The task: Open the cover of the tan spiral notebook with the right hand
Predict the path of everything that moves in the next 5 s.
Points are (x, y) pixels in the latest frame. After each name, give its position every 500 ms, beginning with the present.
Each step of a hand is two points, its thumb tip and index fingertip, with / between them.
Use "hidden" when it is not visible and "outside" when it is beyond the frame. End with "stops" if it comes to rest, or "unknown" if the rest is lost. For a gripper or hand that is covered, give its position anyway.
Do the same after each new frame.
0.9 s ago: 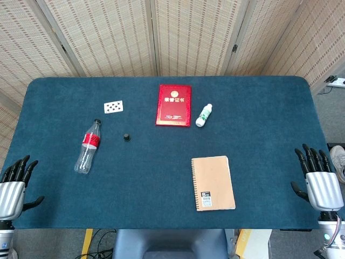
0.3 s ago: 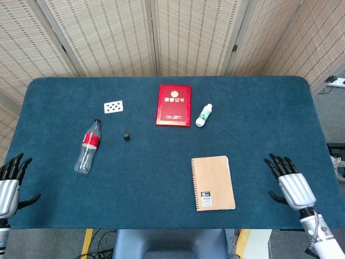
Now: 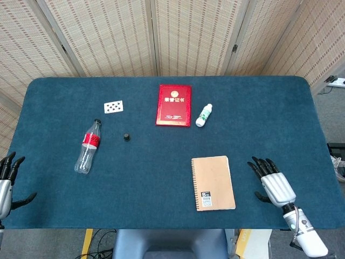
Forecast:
tan spiral notebook: (213, 183) (213, 183) (213, 183) (213, 183) (212, 183) (207, 181) (206, 181) (195, 182) (190, 182) stops
left robot hand: (36, 193)/(24, 158) (37, 193)/(25, 157) (34, 193)/(21, 156) (34, 192)/(20, 156) (33, 191)/(18, 155) (30, 190)/(15, 155) (18, 188)/(3, 153) (6, 188)/(0, 154) (9, 189)/(5, 155) (22, 192)/(13, 156) (33, 194)/(19, 158)
right robot hand: (256, 192)/(248, 162) (239, 190)/(230, 164) (236, 189)/(226, 165) (233, 189)/(224, 164) (230, 187)/(222, 163) (223, 185)/(213, 158) (200, 180)/(185, 151) (176, 180)/(162, 155) (194, 181)/(182, 156) (237, 180)/(229, 152) (272, 180)/(267, 149)

